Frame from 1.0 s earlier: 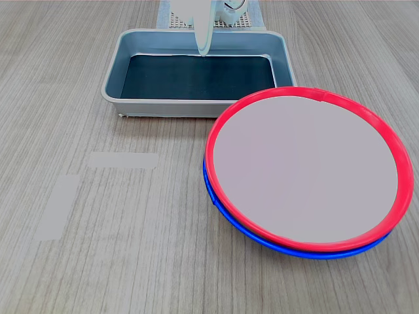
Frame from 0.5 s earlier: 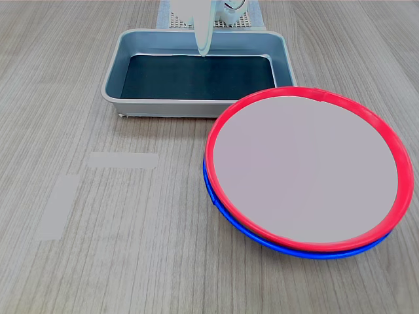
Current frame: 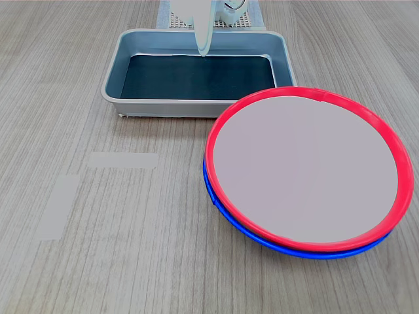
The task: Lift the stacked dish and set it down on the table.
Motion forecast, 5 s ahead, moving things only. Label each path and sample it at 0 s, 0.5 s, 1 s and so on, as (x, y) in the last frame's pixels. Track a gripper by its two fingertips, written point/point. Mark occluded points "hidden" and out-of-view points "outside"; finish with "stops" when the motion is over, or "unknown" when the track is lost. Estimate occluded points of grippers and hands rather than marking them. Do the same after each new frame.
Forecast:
red-rimmed white dish: (308, 169) (308, 169) (308, 169) (308, 169) (308, 169) (310, 170) (315, 166) (305, 157) (226, 161) (147, 165) (84, 170)
white robot gripper: (204, 56)/(202, 50) (204, 56)/(202, 50) (208, 59)/(208, 53) (240, 38)/(253, 29) (253, 78)/(272, 79) (266, 109)/(290, 116) (273, 115)/(294, 123) (263, 104)/(274, 108) (211, 108)/(215, 113) (159, 112)/(156, 119) (119, 117)/(109, 124)

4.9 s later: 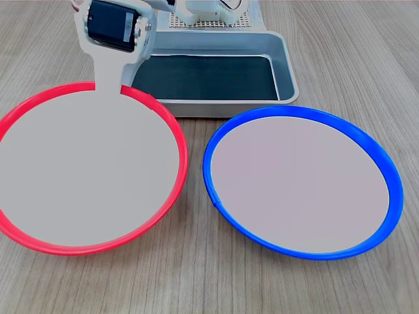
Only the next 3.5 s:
red-rimmed white dish: (83, 168) (89, 180) (93, 185) stops
white robot gripper: (118, 116)/(109, 123) (122, 121)/(111, 130) (122, 117)/(112, 127) (139, 74)/(136, 75) (182, 33)/(180, 26) (196, 45)/(194, 39) (195, 55)/(194, 50) (195, 55)/(194, 50)

